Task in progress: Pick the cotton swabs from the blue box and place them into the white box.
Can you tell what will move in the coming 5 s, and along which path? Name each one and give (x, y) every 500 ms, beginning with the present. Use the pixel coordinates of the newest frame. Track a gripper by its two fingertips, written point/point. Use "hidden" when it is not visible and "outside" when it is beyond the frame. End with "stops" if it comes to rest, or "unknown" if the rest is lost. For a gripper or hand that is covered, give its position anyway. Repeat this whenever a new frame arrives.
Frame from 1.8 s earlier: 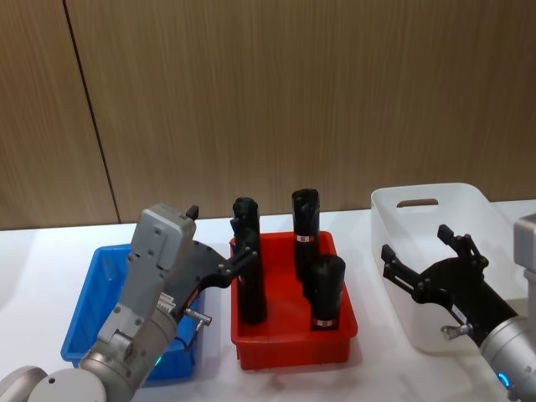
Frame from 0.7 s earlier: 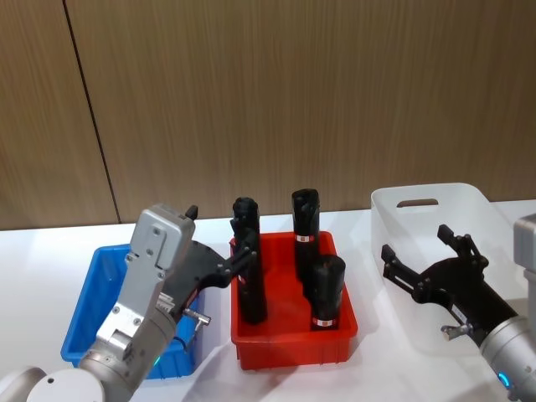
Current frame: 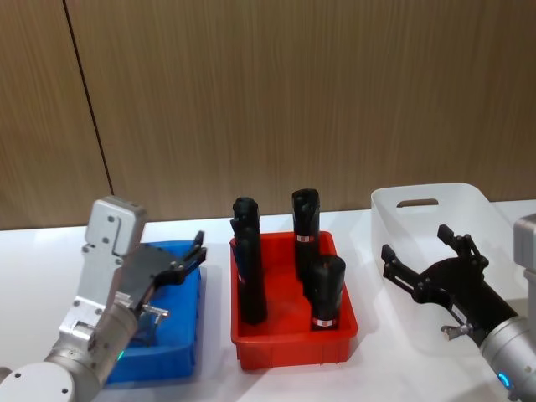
cotton swab jar with blue lid: (137, 321) (137, 321) (137, 321) (137, 321) (137, 321) (137, 321) (137, 321) (137, 319) (140, 307) (157, 281) (192, 259)
robot's left gripper: (141, 223)/(196, 240) (98, 255)/(154, 262) (78, 284)/(134, 285) (90, 294)/(143, 294) (98, 303)/(149, 302) (97, 310)/(148, 311) (106, 310)/(155, 312) (118, 311)/(151, 312) (119, 300)/(152, 301) (133, 262)/(167, 265) (167, 234)/(200, 242)

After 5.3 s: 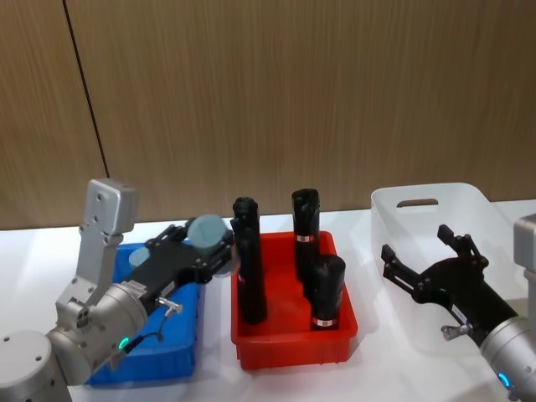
cotton swab jar with blue lid: (213, 245) (254, 253) (283, 271) (292, 279) stops
robot's left gripper: (193, 227)/(225, 238) (237, 229)/(266, 246) (270, 246)/(295, 267) (279, 252)/(302, 274) (282, 255)/(305, 277) (282, 255)/(305, 278) (283, 255)/(305, 278) (283, 255)/(305, 278) (283, 255)/(305, 278) (283, 255)/(305, 278) (277, 251)/(310, 284)
robot's right gripper: (385, 247)/(439, 228) (385, 247)/(439, 228) (385, 247)/(439, 228) (383, 248)/(437, 228) (364, 261)/(415, 232) (337, 294)/(379, 253) (314, 318)/(350, 271) (299, 319)/(334, 273) (281, 318)/(314, 272) (276, 304)/(299, 273) (277, 299)/(299, 270)

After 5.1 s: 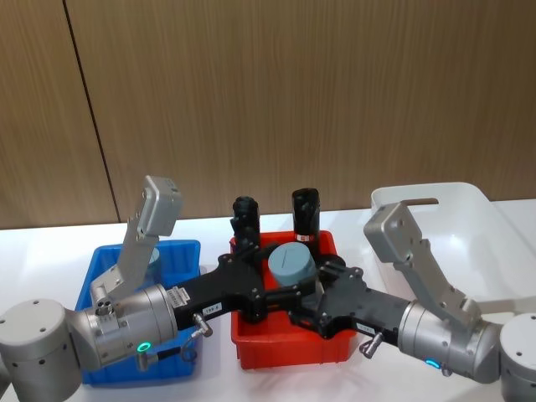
cotton swab jar with blue lid: (296, 279) (336, 254) (391, 225) (429, 232) (455, 278) (473, 295) (475, 293) hidden hidden hidden (477, 293)
robot's left gripper: (276, 251)/(310, 284) (276, 251)/(310, 284) (276, 251)/(310, 284) (276, 251)/(310, 284) (276, 251)/(310, 284) (276, 251)/(310, 284) (264, 247)/(303, 279) (245, 238)/(288, 268) (224, 228)/(272, 257) (201, 217)/(254, 243) (193, 214)/(248, 239)
robot's right gripper: (278, 298)/(301, 270) (315, 273)/(338, 247) (374, 237)/(400, 215) (411, 229)/(438, 212) (428, 241)/(461, 224) (431, 243)/(472, 223) (418, 245)/(461, 224) (402, 247)/(448, 226) (390, 248)/(440, 228) (385, 247)/(439, 228) (385, 247)/(439, 228)

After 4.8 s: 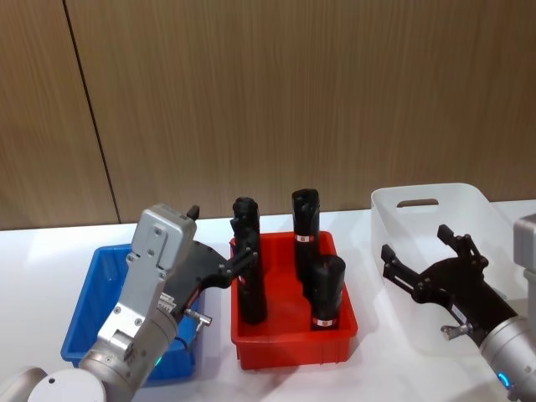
black trash bag roll: (327, 292) (327, 292) (327, 292) (327, 292) (327, 292) (327, 292) (327, 292) (326, 289) (328, 273) (356, 218) (407, 174)
robot's right gripper: (385, 247)/(439, 228) (385, 247)/(439, 228) (371, 260)/(421, 237) (348, 274)/(392, 248) (327, 280)/(367, 252) (317, 282)/(356, 254) (310, 282)/(344, 257) (311, 278)/(332, 263) (313, 253)/(334, 239) (348, 190)/(371, 178) (406, 143)/(432, 135)

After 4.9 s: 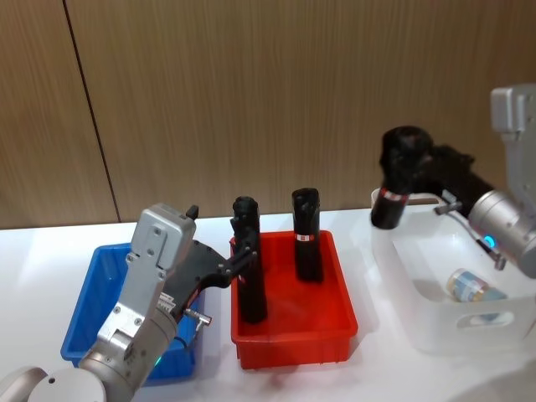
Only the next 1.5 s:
black trash bag roll: (399, 176) (441, 168) (443, 226) (447, 247)
robot's right gripper: (393, 149)/(419, 141) (436, 141)/(464, 135) (437, 170)/(468, 164) (422, 185)/(469, 176)

